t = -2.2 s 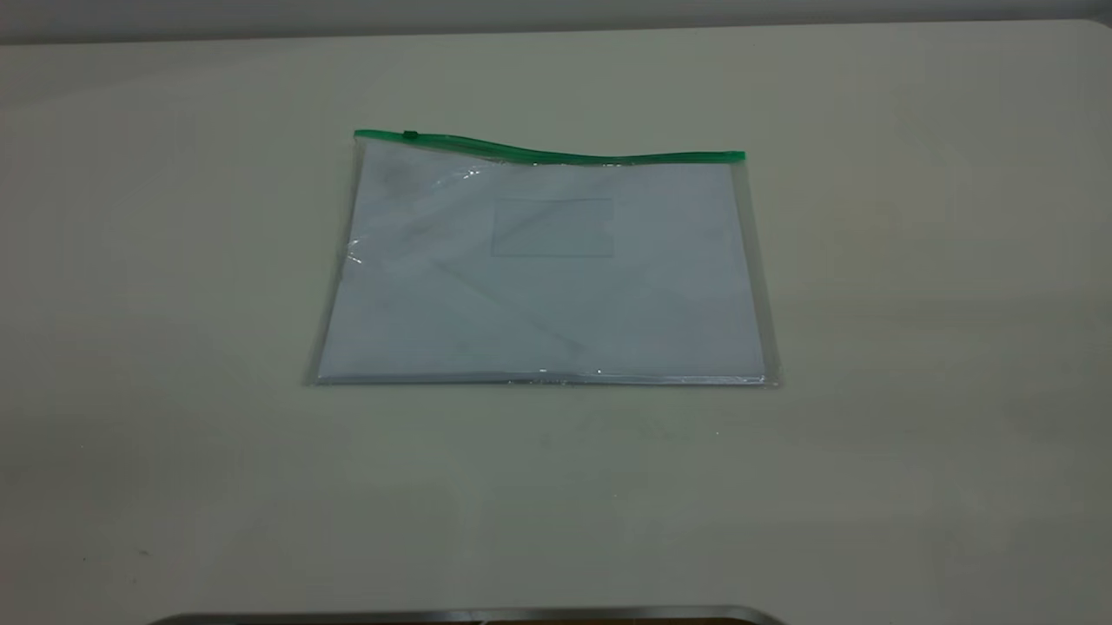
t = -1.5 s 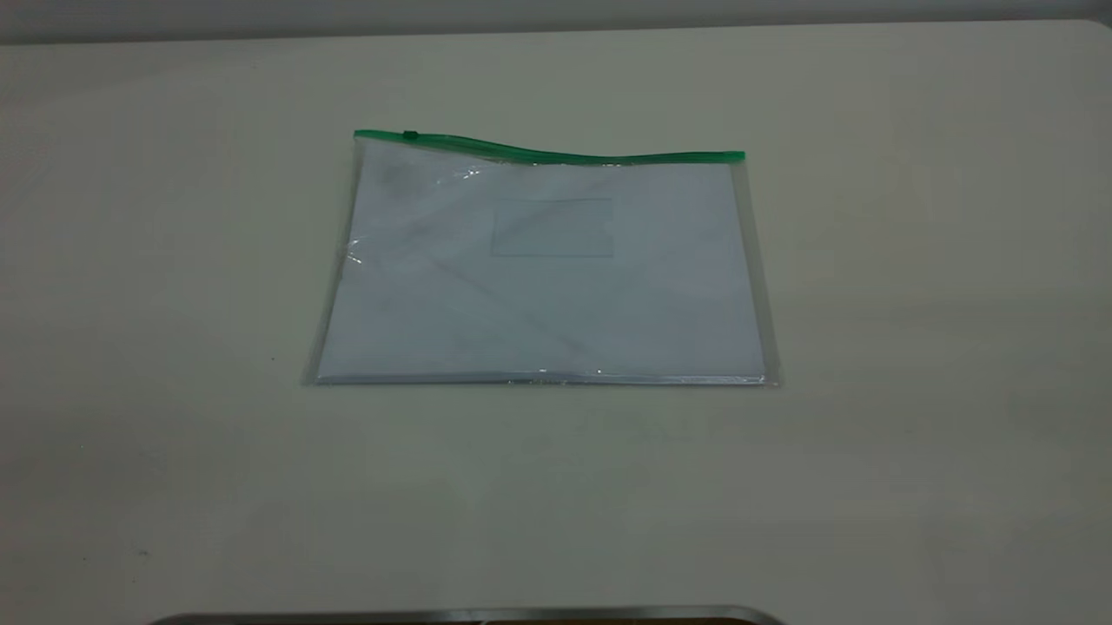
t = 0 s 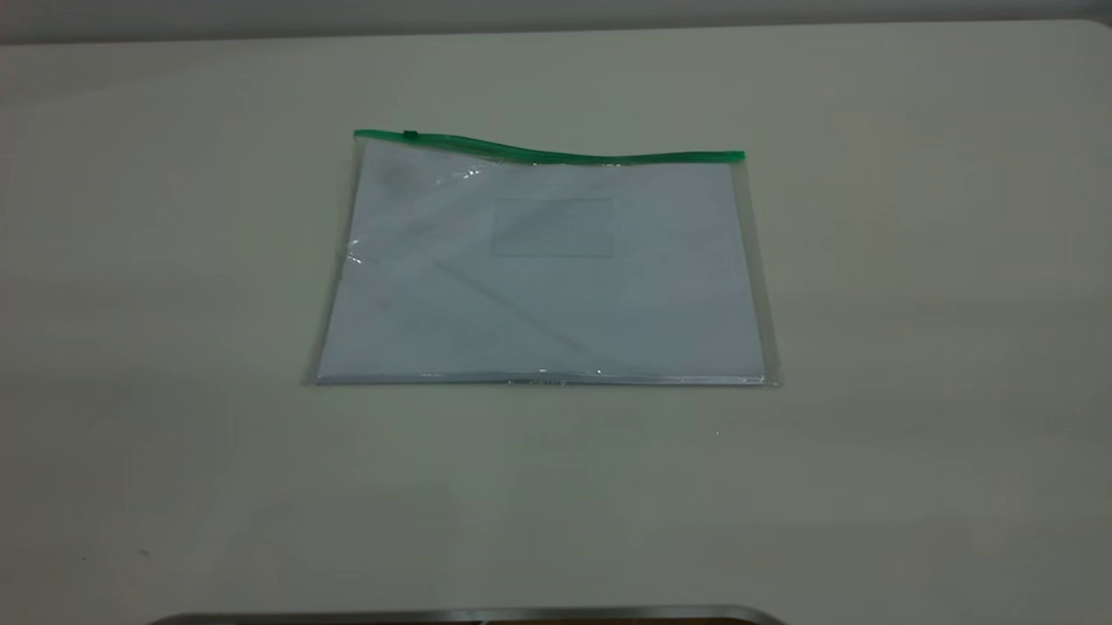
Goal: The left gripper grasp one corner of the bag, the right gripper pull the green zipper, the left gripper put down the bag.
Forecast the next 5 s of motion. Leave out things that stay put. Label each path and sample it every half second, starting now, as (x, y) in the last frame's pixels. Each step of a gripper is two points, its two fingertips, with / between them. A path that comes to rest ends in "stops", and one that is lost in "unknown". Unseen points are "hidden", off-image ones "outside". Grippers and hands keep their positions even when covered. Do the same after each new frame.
robot's left gripper: outside outside outside (191, 79)/(252, 79) (301, 140)/(350, 134) (325, 144)/(367, 133) (328, 189)/(370, 177) (359, 184)/(398, 167) (392, 172)/(415, 156) (412, 155)/(415, 154) (432, 80)/(432, 81)

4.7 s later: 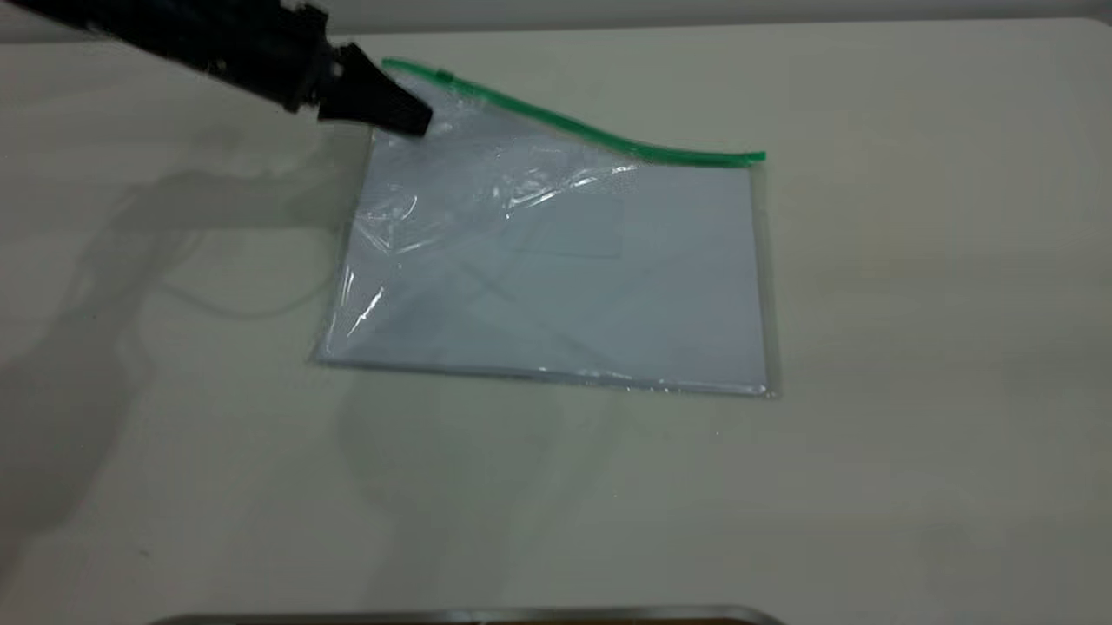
clear document bag with green zipper: (549, 252) (536, 248) (575, 345) (631, 368) (661, 379) (693, 370) (714, 361) (714, 361) (715, 352) (709, 314) (708, 276)
robot's left gripper: (429, 122)/(430, 122) (440, 101)/(439, 103) (521, 157)/(519, 161) (623, 177)/(621, 181) (651, 176)/(649, 181) (669, 161)/(668, 166) (683, 148)/(682, 153) (684, 148)/(682, 153) (686, 144)/(685, 148) (670, 108)/(670, 112) (652, 90)/(652, 93)
robot's right gripper: outside outside (998, 84)/(1051, 73) (810, 64)/(840, 57) (695, 165)/(722, 149) (684, 155)/(714, 137) (688, 142)/(717, 127) (701, 134)/(705, 132) (712, 140)/(715, 138) (735, 150)/(737, 148) (784, 160)/(787, 158)

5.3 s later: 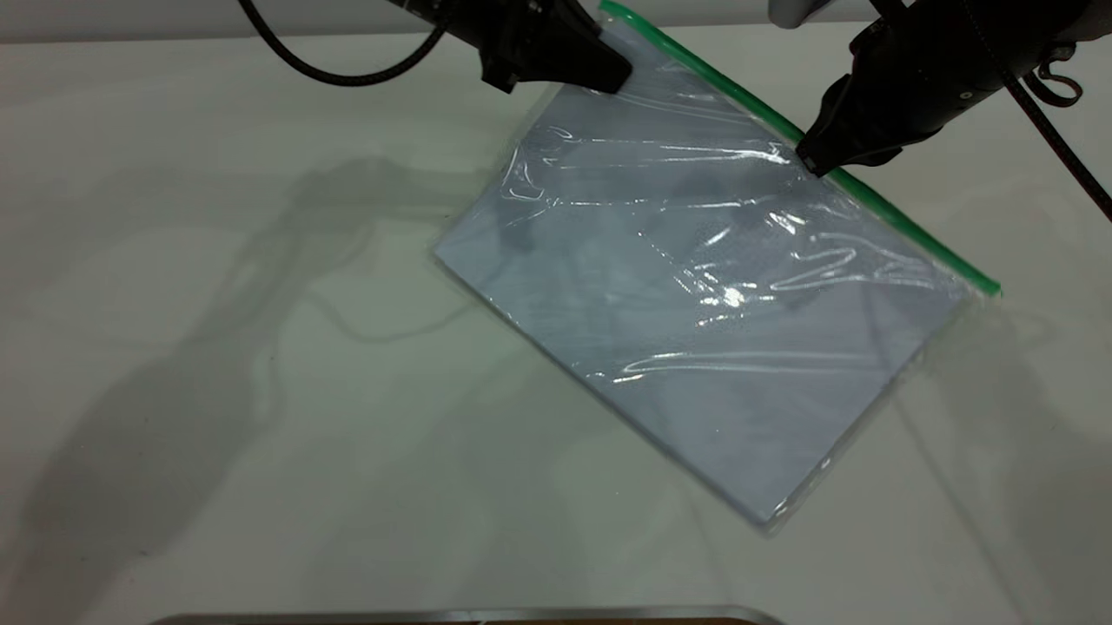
clear document bag with green zipper: (711, 255) (690, 230) (687, 233) (707, 264) (718, 283) stops
robot's left gripper: (630, 77)/(630, 81) (572, 62)/(572, 65) (547, 94)/(547, 98) (547, 103)/(547, 110) (538, 89)/(545, 120) outside outside outside outside outside outside
robot's right gripper: (811, 160)/(814, 157) (859, 155)/(862, 152) (936, 165)/(940, 162) (958, 168)/(975, 155) (984, 176)/(1038, 138) outside outside outside outside outside outside

